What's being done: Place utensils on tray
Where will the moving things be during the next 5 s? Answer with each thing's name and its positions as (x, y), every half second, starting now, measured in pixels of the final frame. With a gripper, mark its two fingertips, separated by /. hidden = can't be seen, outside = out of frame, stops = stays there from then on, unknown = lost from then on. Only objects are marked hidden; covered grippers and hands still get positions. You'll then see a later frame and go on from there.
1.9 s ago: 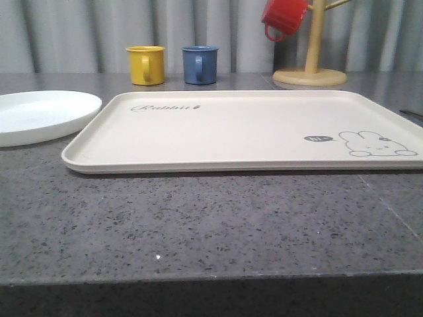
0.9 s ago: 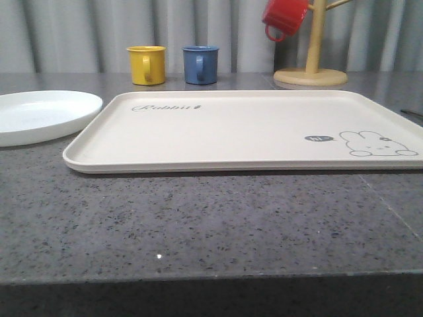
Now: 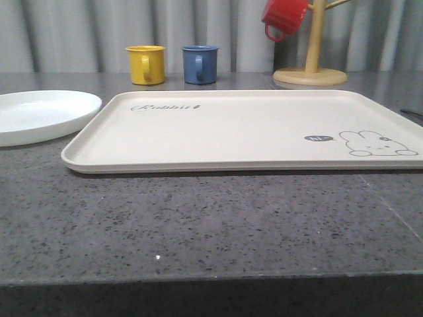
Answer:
white plate: (30, 118) (30, 118) (30, 118) (30, 118) (95, 97) (176, 98) (196, 129) stops
left gripper: outside outside outside outside outside (118, 85)/(108, 88) (140, 110)/(126, 115) (128, 50)/(101, 57) (76, 6)/(46, 7) outside outside

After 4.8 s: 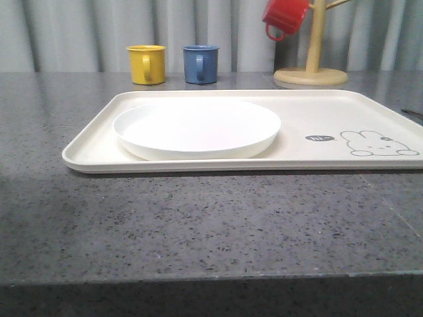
metal fork: (415, 115) (415, 115) (414, 115) (412, 98) (363, 89) (325, 112) (316, 131) stops
right gripper: outside outside outside outside (313, 92)/(323, 94) (308, 112)/(319, 112) (318, 110)/(332, 109) (360, 50)/(382, 48) outside outside outside

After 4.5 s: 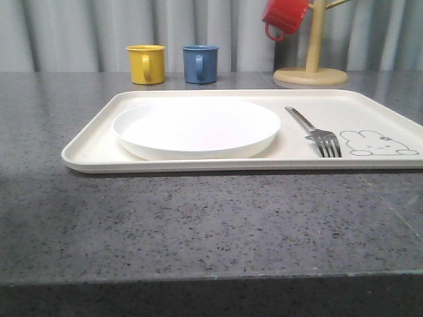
metal chopsticks: hidden hidden (347, 93) (344, 104) (340, 118) (338, 125) stops
right gripper: outside outside (352, 101)/(365, 104) (372, 82)/(385, 84) (395, 59)/(409, 60) (408, 46)/(422, 46) outside outside outside outside (369, 127)/(381, 129)

